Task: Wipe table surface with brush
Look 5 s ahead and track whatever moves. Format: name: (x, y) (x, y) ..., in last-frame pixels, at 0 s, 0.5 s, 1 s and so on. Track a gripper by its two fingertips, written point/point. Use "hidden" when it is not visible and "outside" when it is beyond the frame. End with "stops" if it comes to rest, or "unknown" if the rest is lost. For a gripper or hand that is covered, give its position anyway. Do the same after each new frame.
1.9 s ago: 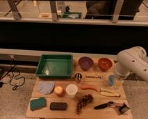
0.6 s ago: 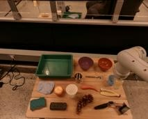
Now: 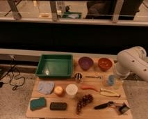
robot's right gripper: (115, 88)/(111, 71) (115, 88)/(111, 71) (115, 88)/(111, 71) (115, 88)/(111, 71) (116, 88)/(111, 71) (116, 88)/(112, 71) (119, 92)/(115, 74) (124, 99)/(118, 80) (126, 103)/(120, 84) stops

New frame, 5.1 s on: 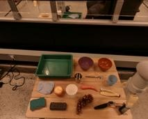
black-handled brush: (112, 108) (112, 108) (112, 108) (112, 108) (112, 108) (112, 108) (112, 108) (112, 107) (112, 108) (113, 113) (115, 116)
robot's right gripper: (128, 106)/(121, 87) (129, 112)/(122, 92) (127, 118)/(118, 97) (124, 117)/(115, 97) (125, 118)/(116, 98) (125, 118)/(116, 99) outside/(116, 100) outside/(113, 102) outside/(111, 105) (117, 118)/(113, 109) (114, 116)/(113, 113)

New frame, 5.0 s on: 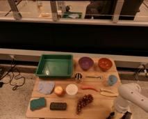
black-handled brush: (115, 116) (116, 117) (116, 117) (116, 118) (115, 118) (113, 118) (112, 117) (108, 114) (105, 112) (108, 112) (108, 111)
robot's right gripper: (114, 116)/(113, 113) (114, 117)/(112, 115) (114, 118)/(112, 115) (113, 118)/(111, 116) (111, 118)/(109, 116) (109, 118)/(108, 116) (109, 118)/(108, 116) (100, 116)/(98, 113) (102, 110)/(100, 108) (106, 110)/(104, 108) (106, 109)/(104, 107)

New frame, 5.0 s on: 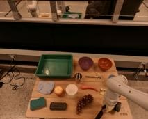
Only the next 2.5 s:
black-handled brush: (108, 111) (109, 110) (108, 111) (108, 112) (110, 113) (112, 113)
robot's right gripper: (106, 109)/(104, 107) (107, 108)/(106, 106) (106, 109)/(104, 107) (104, 113)/(102, 110) (108, 116)/(106, 113) (110, 112)/(109, 110)

